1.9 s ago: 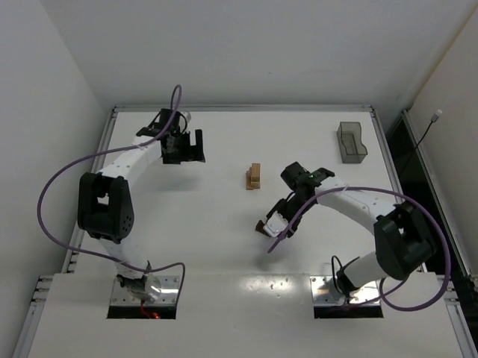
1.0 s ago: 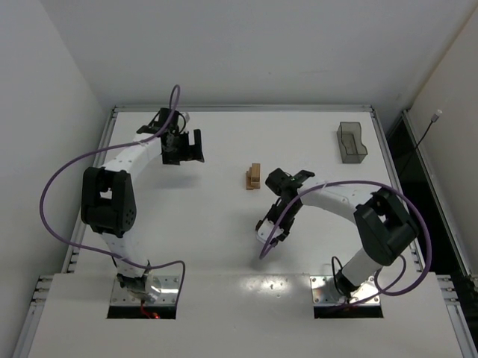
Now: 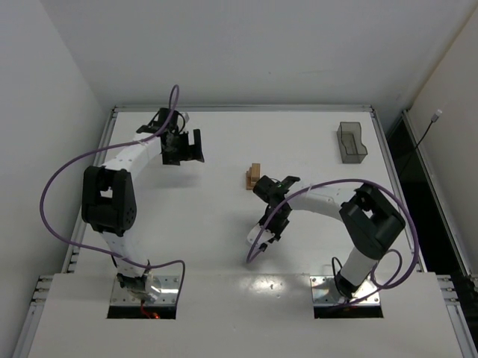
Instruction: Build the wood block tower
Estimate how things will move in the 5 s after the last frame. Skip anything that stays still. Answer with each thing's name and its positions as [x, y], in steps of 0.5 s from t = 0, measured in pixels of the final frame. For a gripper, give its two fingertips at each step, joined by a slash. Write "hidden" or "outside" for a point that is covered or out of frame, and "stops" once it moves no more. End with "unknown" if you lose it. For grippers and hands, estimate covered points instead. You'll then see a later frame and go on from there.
dark brown rectangular block: hidden [246, 209] [244, 189] [247, 162] [246, 156] [241, 160] [238, 166] [238, 167] [238, 167] [245, 169] hidden
robot's left gripper: [183, 163]/[204, 160] [185, 166]/[205, 163] [177, 146]/[199, 152] [214, 177]/[224, 198] [232, 173]/[242, 191] [230, 162]/[243, 178] [232, 164]/[241, 174] [235, 165]/[242, 174] [236, 166]/[240, 172] [240, 175]/[244, 181] [258, 163]/[263, 168]
robot's right gripper: [269, 234]/[269, 234] [249, 212]/[248, 211] [243, 189]/[243, 189] [248, 159]/[247, 159] [248, 149]/[248, 149] [243, 158]/[242, 158] [239, 162]/[239, 162] [239, 162]/[238, 162] [238, 163]/[238, 163] [241, 160]/[238, 161] [286, 128]/[291, 128]

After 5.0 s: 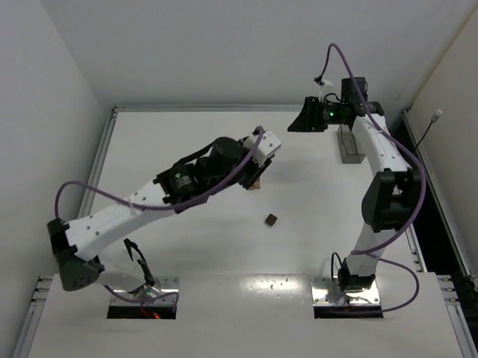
robot's left gripper: [260, 162]/[264, 167] [246, 153]/[251, 155] [247, 152]/[253, 153] [252, 166]/[257, 166] [247, 169]/[253, 169] [214, 173]/[219, 173] [213, 178]/[218, 177] [206, 181]/[220, 181] [208, 178]/[218, 178] [213, 179]/[222, 180] [212, 180]/[221, 180]
robot's right gripper: [288, 129]/[294, 129] [305, 141]/[313, 140] [306, 147]/[315, 146] [307, 150]/[315, 149] [307, 150]/[315, 149] [306, 152]/[314, 151] stops

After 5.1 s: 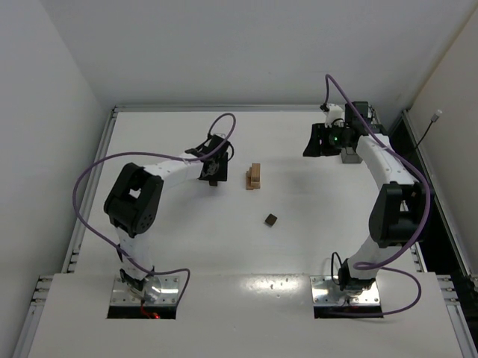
dark brown rectangular block: [214, 180] [216, 177] [216, 175] [226, 173] [242, 171] [248, 169] [251, 168] [254, 169] stops
robot's left gripper: [213, 178]/[222, 178] [214, 174]/[222, 175] [215, 176]/[220, 176] [226, 171]/[231, 171] [243, 179]/[249, 180] [248, 167]/[253, 167] [251, 168]/[256, 169] [255, 171]/[260, 171] stops

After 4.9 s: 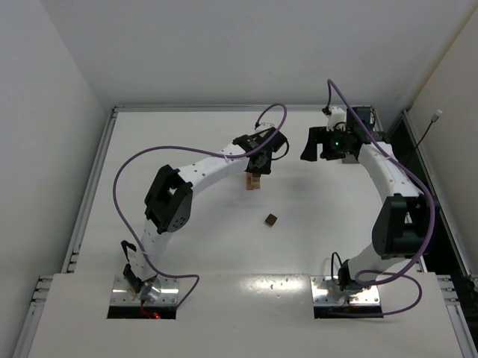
robot's left gripper: [257, 170]/[262, 171] [256, 171]/[261, 171] [248, 170]/[266, 172] [246, 157]/[266, 159] [199, 140]/[216, 138] [196, 141]/[213, 140] [195, 141]/[213, 139] [197, 141]/[214, 140] stops
robot's right gripper: [302, 157]/[318, 155] [301, 158]/[317, 156] [301, 158]/[317, 156] [301, 158]/[313, 157] [271, 160]/[274, 159] [273, 162]/[276, 161] [265, 165]/[269, 164] [264, 165]/[269, 163] [263, 165]/[270, 163] [262, 165]/[271, 163] [273, 168]/[277, 166]

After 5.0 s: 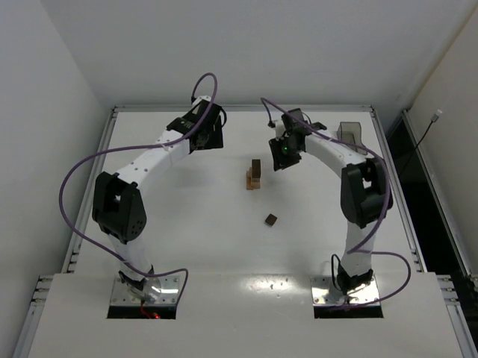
small dark brown cube: [271, 220] [271, 220] [271, 220] hidden hidden hidden [262, 201] [261, 185] [257, 183] [252, 184] [249, 185]
robot's left gripper: [197, 145]/[215, 144] [177, 154]/[200, 151] [176, 155]/[200, 152] [168, 155]/[192, 151] [167, 155]/[190, 150] [167, 155]/[191, 150] [176, 166]/[198, 166] [218, 176]/[234, 190] [237, 185]/[249, 206] [240, 176]/[252, 194] [244, 178]/[256, 197]
robot's right gripper: [275, 169]/[279, 168] [282, 217]/[286, 211] [272, 225]/[275, 216] [271, 225]/[273, 218] [267, 223]/[270, 217] [269, 220]/[269, 218] [260, 202]/[261, 201] [261, 185]/[260, 185] [256, 180]/[255, 181] [250, 188]/[249, 188] [249, 186]/[248, 186]

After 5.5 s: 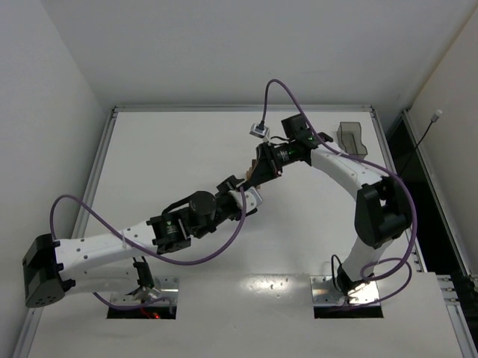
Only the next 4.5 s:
small dark brown cube: [246, 185] [246, 185] [246, 186] hidden hidden hidden hidden hidden hidden [256, 169]
robot's left gripper: [248, 183]/[256, 196] [249, 186]/[253, 192] [248, 188]/[252, 194] [253, 181]/[258, 185] [253, 168]/[259, 169] [261, 166]/[267, 166] [255, 161]/[261, 161] stops
robot's right gripper: [247, 187]/[247, 187] [247, 188]/[246, 188] [250, 184]/[247, 185] [288, 160]/[295, 160] [300, 161]/[308, 161] [301, 165]/[309, 165] [302, 164]/[310, 165] [300, 166]/[309, 167] stops

